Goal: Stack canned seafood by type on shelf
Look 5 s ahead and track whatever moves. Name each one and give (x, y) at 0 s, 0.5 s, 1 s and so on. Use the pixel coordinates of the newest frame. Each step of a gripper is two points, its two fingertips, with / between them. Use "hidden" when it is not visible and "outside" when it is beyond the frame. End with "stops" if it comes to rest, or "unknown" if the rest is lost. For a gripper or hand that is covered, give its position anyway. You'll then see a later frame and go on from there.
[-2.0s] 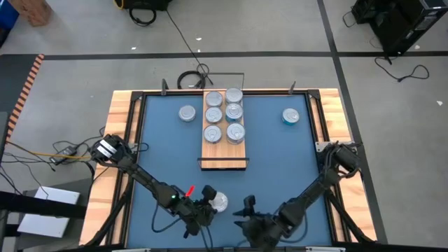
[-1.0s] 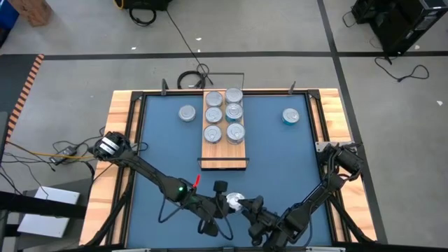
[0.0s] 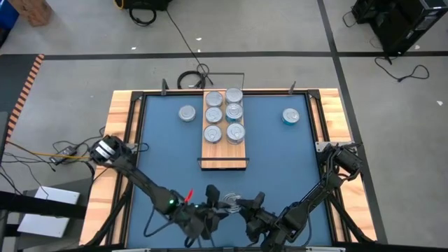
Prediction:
silver can with pale label: (232, 203) (227, 202) (226, 202) (223, 200) (211, 176) (196, 148) (188, 127) (204, 129) (211, 130) stops
robot's left gripper: (230, 206)/(229, 214) (225, 201)/(224, 212) (222, 201)/(222, 209) (219, 199)/(219, 206) (206, 177)/(207, 183) (188, 143)/(191, 149) (185, 129)/(187, 134) (203, 130)/(203, 135) (211, 128)/(210, 133) stops
robot's right gripper: (236, 206)/(236, 201) (231, 207)/(232, 201) (230, 207)/(231, 201) (229, 211)/(233, 198) (231, 212)/(233, 205) (230, 212)/(230, 212) (228, 207)/(228, 207) (231, 205)/(231, 204) stops

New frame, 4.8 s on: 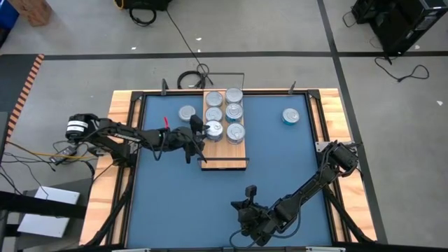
robot's left gripper: (209, 126)/(207, 135) (209, 124)/(207, 132) (208, 125)/(206, 133) (201, 120)/(202, 122) (197, 125)/(198, 125) (195, 122)/(195, 122) stops
robot's right gripper: (232, 203)/(232, 203) (232, 204)/(232, 204) (232, 205)/(232, 205) (232, 210)/(232, 210) (235, 202)/(235, 202) (261, 132)/(261, 132) (279, 105)/(279, 105) (285, 108)/(285, 108) (288, 119)/(288, 119) (287, 111)/(287, 111) (283, 117)/(283, 117)

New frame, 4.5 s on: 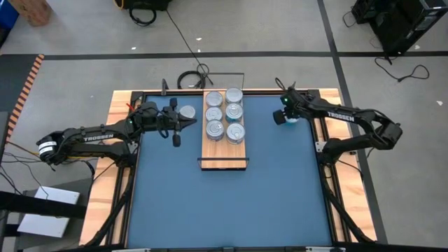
can with teal and white label: (291, 115) hidden hidden hidden hidden (277, 168) (271, 175) (266, 182) (263, 182) (252, 189) (240, 191)
robot's left gripper: (197, 121)/(197, 121) (197, 121)/(197, 121) (197, 121)/(197, 121) (197, 121)/(197, 121) (197, 120)/(197, 120) (197, 120)/(197, 121) (197, 120)/(197, 121) (196, 120)/(196, 120) (195, 142)/(195, 142) (193, 156)/(193, 157) (184, 186)/(184, 186)
robot's right gripper: (287, 111)/(287, 111) (283, 117)/(283, 117) (279, 137)/(279, 137) (276, 160)/(276, 160) (278, 160)/(278, 160) (288, 157)/(288, 157) (278, 167)/(278, 167) (271, 179)/(271, 179) (277, 178)/(277, 178) (266, 185)/(266, 185) (252, 189)/(252, 189)

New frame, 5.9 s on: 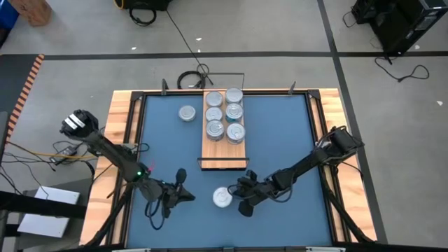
can with teal and white label: (223, 197) (218, 199) (214, 201) (214, 201) (215, 197) (216, 192) (216, 192) (215, 191) stops
robot's left gripper: (195, 198)/(194, 199) (203, 207)/(201, 211) (205, 203)/(202, 206) (208, 200)/(206, 203) (208, 199)/(207, 199) (211, 202)/(211, 202) (215, 197)/(215, 197) (217, 195)/(217, 195) (212, 190)/(211, 196) (209, 184)/(210, 197) (209, 182)/(211, 196)
robot's right gripper: (235, 194)/(235, 194) (226, 200)/(226, 200) (226, 199)/(226, 199) (226, 200)/(226, 199) (228, 204)/(228, 203) (231, 210)/(230, 200) (228, 200)/(228, 190) (224, 200)/(224, 189) stops

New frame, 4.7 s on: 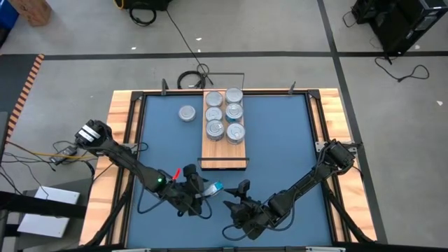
can with teal and white label: (213, 190) (213, 189) (213, 189) (213, 190) (213, 193) (210, 184) (201, 160) (187, 128) (191, 117) (200, 112) (207, 110)
robot's left gripper: (209, 182)/(211, 195) (210, 183)/(212, 196) (209, 183)/(212, 196) (209, 182)/(211, 194) (210, 191)/(210, 198) (207, 182)/(207, 189) (194, 160)/(195, 168) (179, 127)/(181, 135) (185, 115)/(186, 121) (196, 105)/(197, 111) (203, 106)/(203, 112)

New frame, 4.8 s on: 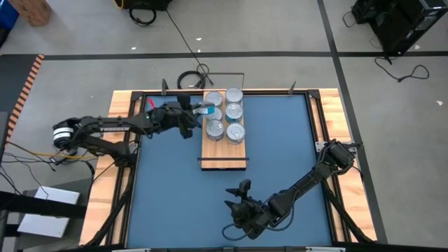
can with teal and white label: (205, 109) (210, 112) (212, 113) stops
robot's left gripper: (200, 106)/(200, 112) (206, 109)/(206, 115) (206, 107)/(206, 116) (202, 103)/(203, 112) (195, 107)/(195, 107) (189, 108)/(189, 108) (183, 111)/(183, 111) (185, 118)/(185, 118) (185, 120)/(185, 120) (185, 122)/(185, 122) (181, 118)/(181, 118)
robot's right gripper: (225, 201)/(226, 190) (226, 201)/(227, 189) (226, 201)/(227, 190) (226, 201)/(227, 190) (225, 200)/(225, 191) (222, 195)/(222, 194) (220, 193)/(220, 193) (222, 194)/(222, 194) (234, 185)/(234, 185) (241, 176)/(241, 176) (242, 169)/(242, 169)

